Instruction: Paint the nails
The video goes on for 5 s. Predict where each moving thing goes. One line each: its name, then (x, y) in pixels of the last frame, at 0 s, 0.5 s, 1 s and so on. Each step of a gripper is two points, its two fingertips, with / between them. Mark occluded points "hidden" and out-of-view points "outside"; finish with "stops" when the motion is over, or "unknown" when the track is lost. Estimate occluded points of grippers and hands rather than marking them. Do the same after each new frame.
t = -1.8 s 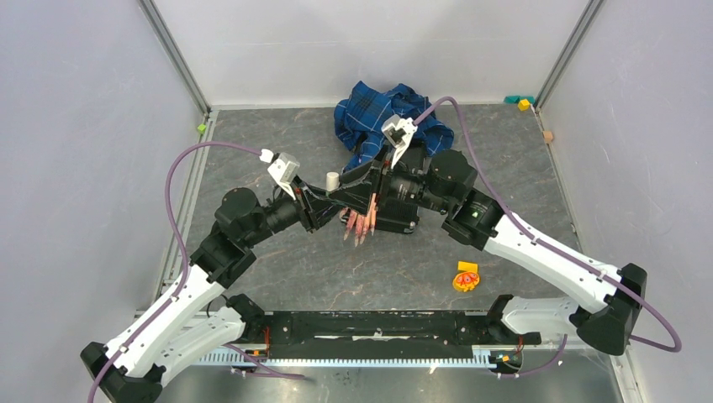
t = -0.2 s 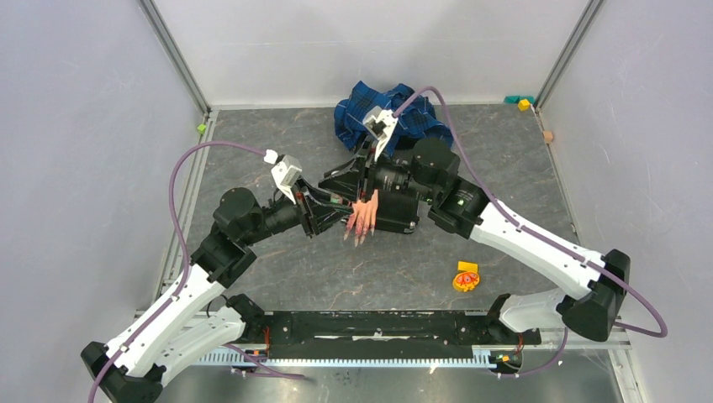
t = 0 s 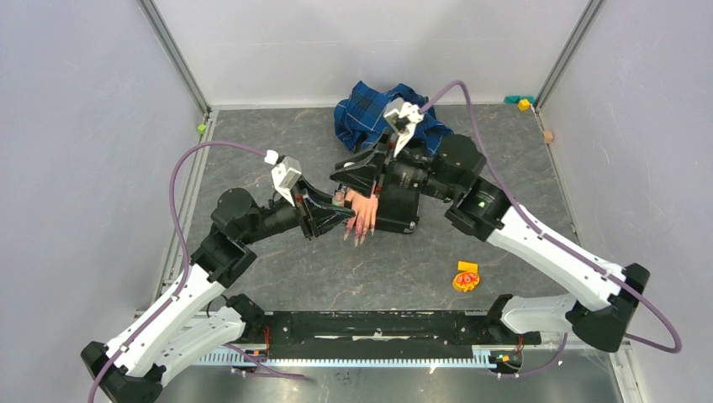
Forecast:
nail polish bottle: (339, 199) (334, 201) (338, 212) (340, 216) (341, 220) (342, 222) (342, 222) (342, 222) (342, 222) (334, 210) (318, 197)
white polish cap with brush: (343, 169) (359, 179) (367, 183) (359, 187) (351, 191) (346, 193) (344, 194) (342, 196) (340, 198) (358, 187) (377, 197)
robot's left gripper: (352, 204)/(355, 211) (348, 201)/(352, 207) (349, 215)/(352, 223) (353, 228)/(355, 236) (353, 228)/(355, 236) (352, 228)/(354, 236) (352, 227)/(354, 235) (352, 227)/(354, 235) (352, 226)/(354, 234) (349, 220)/(352, 227) (312, 196)/(320, 199)
robot's right gripper: (332, 173)/(335, 167) (352, 168)/(356, 162) (354, 185)/(358, 180) (338, 193)/(341, 187) (334, 195)/(336, 189) (332, 197)/(334, 191) (330, 200)/(333, 193) (328, 201)/(330, 195) (324, 203)/(327, 197) (332, 195)/(335, 188) (376, 205)/(382, 203)

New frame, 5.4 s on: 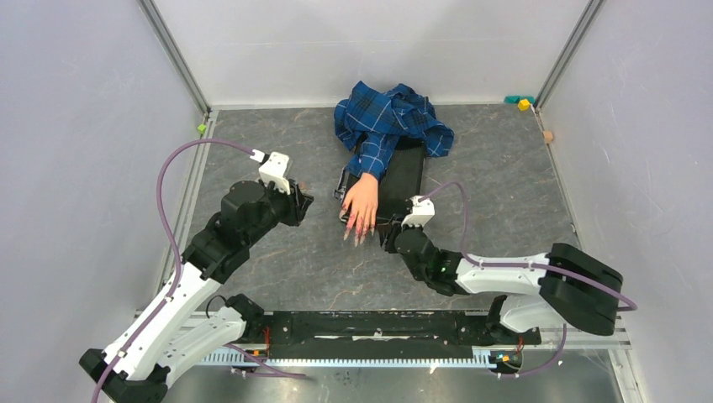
robot's right gripper: (380, 224)/(387, 225) (376, 218)/(382, 219) (376, 216)/(383, 217) (374, 214)/(380, 216) (375, 215)/(381, 217) (376, 215)/(382, 217) (374, 214)/(380, 216) (373, 212)/(379, 214) (373, 210)/(379, 213) (375, 209)/(381, 212) (379, 206)/(385, 209)

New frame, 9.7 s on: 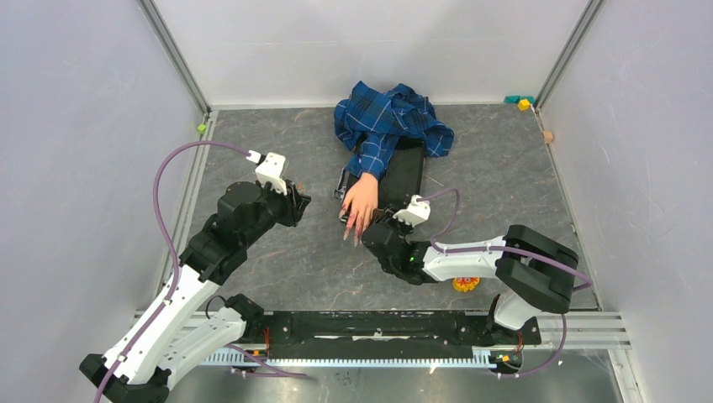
nail polish bottle: (300, 191) (301, 192) (318, 191) (347, 200) (359, 215) stops
white polish cap with brush: (379, 214) (391, 212) (423, 192) (413, 170) (395, 168) (383, 176) (376, 181) (373, 184) (372, 185) (370, 187) (365, 191)
robot's left gripper: (302, 194)/(310, 197) (302, 194)/(310, 197) (315, 197)/(323, 201) (361, 198)/(364, 205) (370, 222)/(371, 230) stops
robot's right gripper: (378, 209)/(384, 212) (385, 205)/(391, 208) (425, 185)/(432, 187) (407, 164)/(413, 162) (381, 170)/(383, 165) (367, 180)/(369, 174) (362, 184)/(363, 179) (359, 187)/(360, 182) (358, 189)/(359, 183) (355, 190)/(356, 185) (351, 195)/(352, 190)

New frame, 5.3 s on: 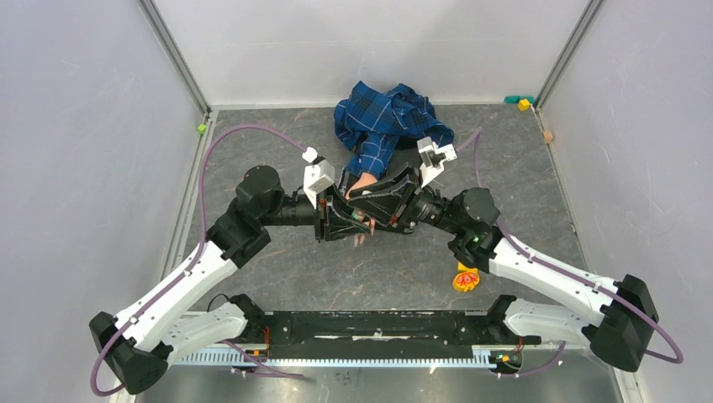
nail polish bottle: (358, 216) (352, 215) (344, 204) (344, 200) (345, 195) (355, 203) (358, 203) (358, 200) (354, 196) (345, 187) (337, 177)
white polish cap with brush: (362, 194) (356, 196) (346, 188) (346, 185) (349, 183) (359, 190) (363, 191) (362, 189) (358, 183) (347, 172) (339, 163)
robot's left gripper: (370, 219)/(371, 227) (366, 216)/(368, 225) (349, 205)/(354, 211) (349, 201)/(354, 207) (352, 198)/(357, 205) (366, 208)/(369, 215) (372, 212)/(373, 220) (370, 206)/(372, 213) (367, 202)/(369, 208) (354, 183)/(358, 189) (347, 178)/(352, 182)
robot's right gripper: (348, 200)/(349, 194) (341, 202)/(344, 196) (328, 188)/(334, 185) (330, 195)/(351, 183) (363, 177)/(388, 162) (356, 194)/(365, 171) (349, 202)/(349, 177) (347, 211)/(347, 185) (349, 210)/(351, 184) (359, 220)/(359, 191) (370, 207)/(375, 181)

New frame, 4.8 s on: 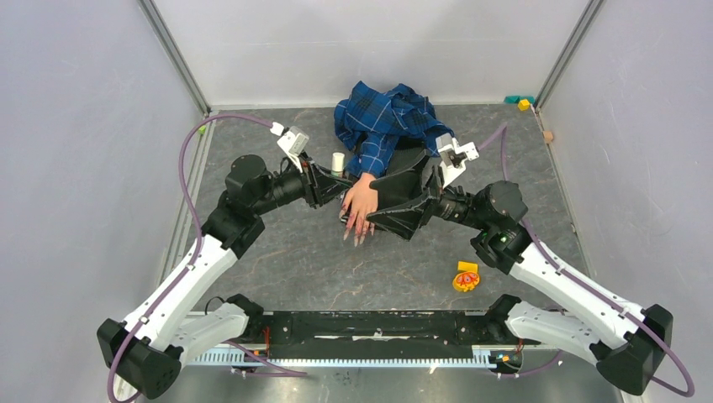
nail polish bottle: (336, 176) (339, 180) (349, 189) (356, 195) (356, 196) (355, 196) (352, 194) (345, 186) (336, 176) (336, 181) (342, 191)
white polish cap with brush: (338, 161) (341, 166) (352, 175) (361, 182) (361, 183) (360, 182) (359, 182) (350, 174) (339, 163) (340, 168) (348, 177)
robot's left gripper: (347, 178)/(352, 183) (351, 183)/(355, 188) (363, 194)/(365, 200) (371, 203)/(372, 209) (370, 201)/(372, 207) (368, 201)/(370, 206) (363, 199)/(365, 204) (355, 189)/(358, 194) (347, 180)/(351, 183) (348, 181)/(351, 186) (360, 195)/(361, 202)
robot's right gripper: (367, 213)/(371, 184) (368, 196)/(373, 173) (358, 190)/(359, 167) (346, 194)/(343, 170) (345, 197)/(342, 173) (347, 201)/(345, 175) (349, 201)/(351, 177) (353, 204)/(356, 180) (365, 216)/(363, 185) (365, 204)/(367, 177) (352, 193)/(353, 171)

